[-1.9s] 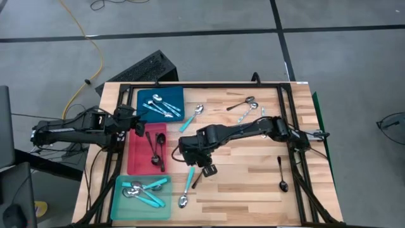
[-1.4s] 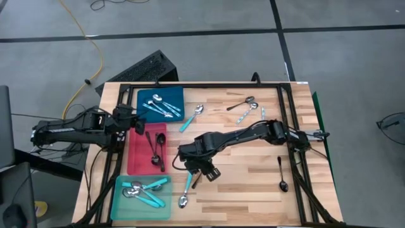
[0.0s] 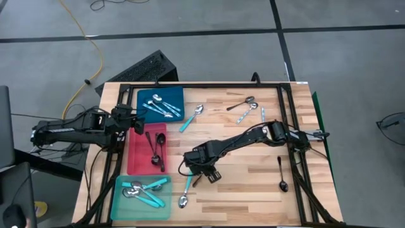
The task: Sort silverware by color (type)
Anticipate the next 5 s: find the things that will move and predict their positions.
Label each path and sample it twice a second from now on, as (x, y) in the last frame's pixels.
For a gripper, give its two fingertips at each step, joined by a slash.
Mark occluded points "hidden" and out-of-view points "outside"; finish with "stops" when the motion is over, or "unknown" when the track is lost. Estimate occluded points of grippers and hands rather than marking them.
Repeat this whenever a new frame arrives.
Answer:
black spoon: (202, 172) (202, 169) (202, 169) (196, 167) (188, 167) (182, 168) (171, 164) (155, 156) (148, 152) (154, 153) (155, 149)
robot's right gripper: (207, 173)/(203, 167) (205, 171)/(205, 170) (204, 171)/(204, 171) (197, 168)/(197, 167) (191, 168)/(191, 167) (184, 169)/(184, 169) (169, 165)/(169, 164) (147, 156)/(147, 155) (148, 154)/(148, 154) (153, 154)/(152, 154) (152, 151)/(152, 150)

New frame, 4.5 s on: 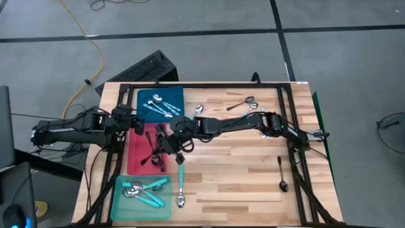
black spoon: (154, 153) (155, 149) (155, 146) (154, 145) (153, 145) (151, 145) (148, 143) stops
robot's right gripper: (153, 154)/(152, 154) (152, 151)/(152, 150) (153, 142)/(153, 141) (149, 144)/(149, 143) (153, 145)/(152, 144) (154, 145)/(152, 144) (152, 145)/(149, 141) (153, 138)/(152, 134) (170, 128)/(171, 124) (211, 126)/(214, 122) (234, 129)/(237, 126)

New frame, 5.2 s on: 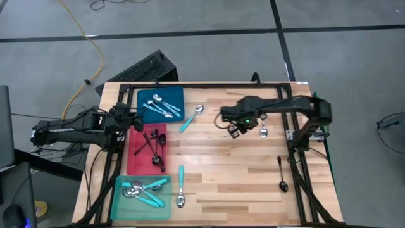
spoon with blue patterned handle: (263, 124) (263, 124) (263, 124) (263, 124) (262, 124) (260, 123) (258, 117) (242, 105) (226, 93) (207, 85) (182, 83)
robot's right gripper: (246, 129)/(250, 127) (260, 127)/(268, 126) (260, 122)/(268, 121) (259, 123)/(267, 122) (259, 123)/(264, 122) (260, 122)/(261, 122) (258, 115)/(258, 115) (229, 95)/(230, 94) (218, 87)/(218, 87) (207, 82)/(207, 82) (177, 82)/(177, 81)

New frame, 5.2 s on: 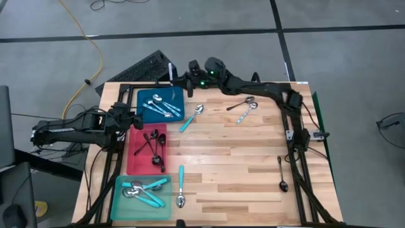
spoon with blue patterned handle: (172, 82) (171, 82) (171, 83) (170, 86) (167, 95) (168, 101) (168, 104) stops
robot's right gripper: (170, 82)/(170, 81) (165, 91)/(165, 90) (168, 94)/(168, 94) (169, 85)/(169, 85) (166, 93)/(166, 93) (165, 102)/(166, 101) (167, 103)/(168, 103) (169, 107)/(169, 106) (168, 105)/(169, 104) stops

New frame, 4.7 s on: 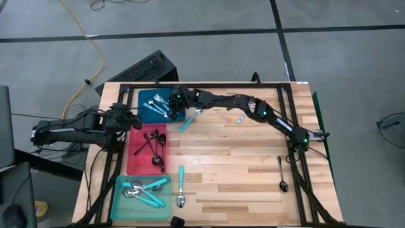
robot's left gripper: (132, 113)/(139, 115) (135, 115)/(141, 116) (148, 115)/(152, 119) (145, 110)/(145, 115) (135, 108)/(136, 112) (137, 112)/(138, 116) stops
robot's right gripper: (168, 105)/(169, 103) (167, 104)/(170, 100) (168, 82)/(171, 78) (196, 66)/(199, 61) (229, 75)/(232, 70) (240, 89)/(243, 85) (223, 123)/(226, 118) (190, 123)/(190, 117) stops

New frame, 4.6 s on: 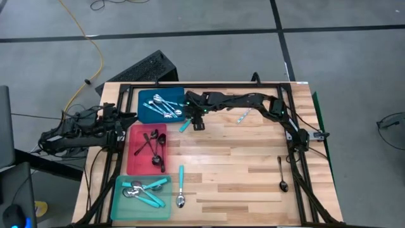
teal-handled spoon: (192, 118) (193, 121) (195, 125) (197, 133) (199, 141) (197, 143) (194, 143) (192, 143) (186, 141) (181, 132) (171, 131)
robot's right gripper: (191, 121)/(190, 113) (190, 123)/(190, 116) (193, 134)/(192, 126) (199, 150)/(196, 143) (200, 147)/(196, 140) (201, 146)/(200, 144) (194, 145)/(194, 143) (187, 142)/(188, 140) (179, 140)/(181, 138) (175, 132)/(176, 130) (164, 127)/(165, 125)

